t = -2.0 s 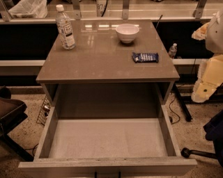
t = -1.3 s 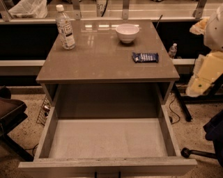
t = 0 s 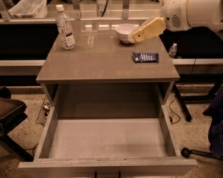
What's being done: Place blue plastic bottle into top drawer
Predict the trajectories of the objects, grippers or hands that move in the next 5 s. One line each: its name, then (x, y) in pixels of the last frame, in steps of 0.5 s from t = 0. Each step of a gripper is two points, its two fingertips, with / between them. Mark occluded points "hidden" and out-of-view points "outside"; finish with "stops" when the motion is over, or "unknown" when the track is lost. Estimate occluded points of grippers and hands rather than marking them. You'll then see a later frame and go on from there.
robot gripper with yellow fingers: (131, 39)/(161, 2) (111, 35)/(141, 3) (92, 31)/(122, 4) (77, 28)/(107, 5) (68, 27)/(99, 5) (60, 26)/(91, 6) (55, 26)/(84, 7) (54, 28)/(83, 9) (54, 29)/(81, 11) (55, 26)/(72, 15) (56, 24)/(65, 17)

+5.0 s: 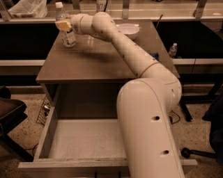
clear plastic bottle with white cap and label: (65, 26) (64, 25) (63, 23) (67, 9) (77, 4) (90, 3) (94, 18) (97, 55) (105, 74) (100, 82) (95, 90)
robot gripper with yellow fingers: (56, 24)/(65, 17) (56, 24)/(64, 17) (54, 22)/(62, 15) (57, 6)/(67, 4) (67, 1)/(78, 0) (81, 1)/(93, 0) (85, 16)/(100, 7) (87, 55)/(103, 42) (96, 76)/(111, 62) (92, 85)/(105, 69) (88, 93)/(99, 77)

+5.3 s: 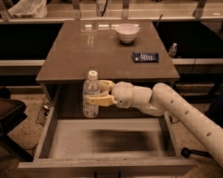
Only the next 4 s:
clear plastic bottle with white cap and label: (91, 95) (90, 102) (88, 108) (87, 112) (86, 119) (85, 125) (84, 130) (83, 132) (83, 133)
robot gripper with yellow fingers: (85, 99)/(95, 83) (85, 107)/(93, 89) (83, 114)/(90, 94) (81, 119)/(88, 98) (80, 125)/(86, 104) (80, 131)/(86, 110) (80, 137)/(84, 115) (79, 138)/(84, 116) (78, 139)/(83, 118)

